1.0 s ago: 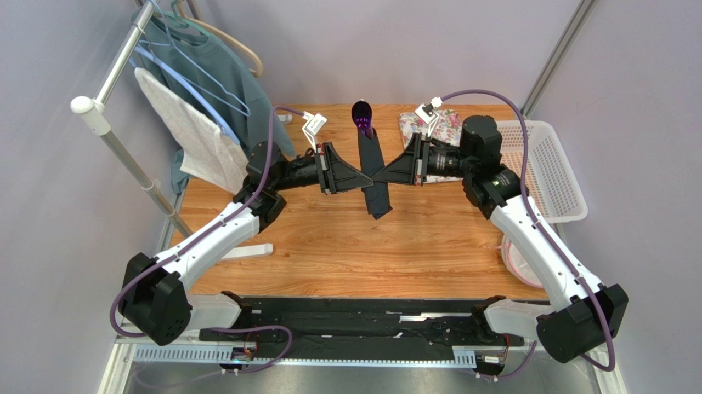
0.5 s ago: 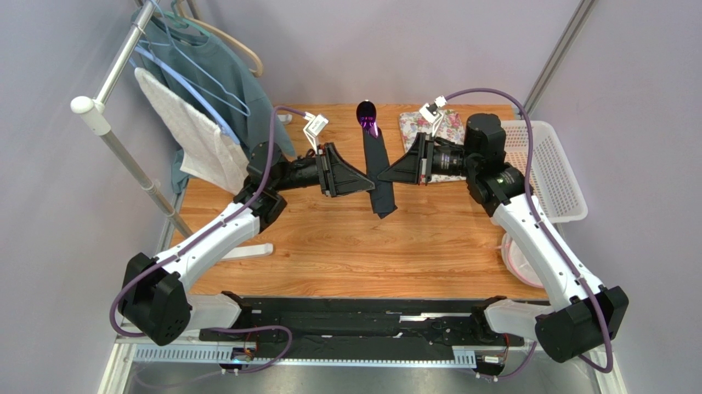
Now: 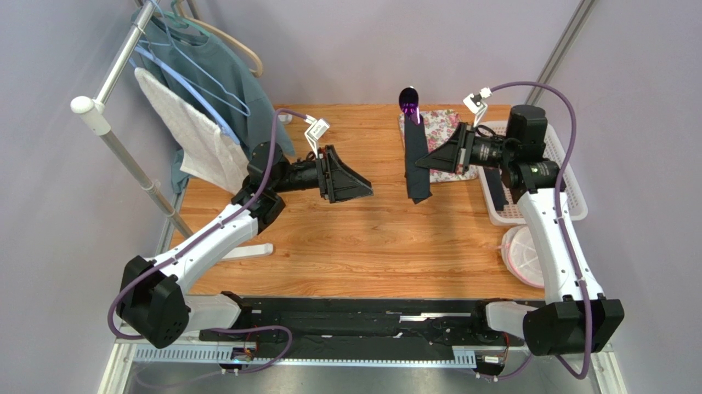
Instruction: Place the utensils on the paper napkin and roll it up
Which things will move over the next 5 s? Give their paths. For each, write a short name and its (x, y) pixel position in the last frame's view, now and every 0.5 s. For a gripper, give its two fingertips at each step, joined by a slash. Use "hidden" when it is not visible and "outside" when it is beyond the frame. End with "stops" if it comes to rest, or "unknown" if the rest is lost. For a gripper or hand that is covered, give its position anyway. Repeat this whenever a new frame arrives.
black napkin roll with purple spoon: (416, 149) (484, 141) (520, 153) (516, 165) (506, 173) (497, 179) (495, 183) stops
robot's left gripper: (371, 184)/(373, 190) (367, 195)/(369, 204) (366, 197)/(369, 206) (366, 200)/(368, 208) (367, 201)/(370, 209) (367, 202)/(370, 208) (368, 202)/(371, 208) (368, 203)/(371, 209) (368, 203)/(372, 209) (365, 200)/(369, 207) (355, 189)/(362, 200)
robot's right gripper: (418, 162)/(418, 162) (488, 154)/(488, 154) (528, 165)/(528, 165) (520, 178)/(520, 178) (510, 184)/(510, 184) (500, 190)/(500, 190) (497, 195)/(498, 195) (496, 193)/(499, 197) (497, 192)/(504, 197) (496, 194)/(504, 199) (504, 180)/(521, 186)

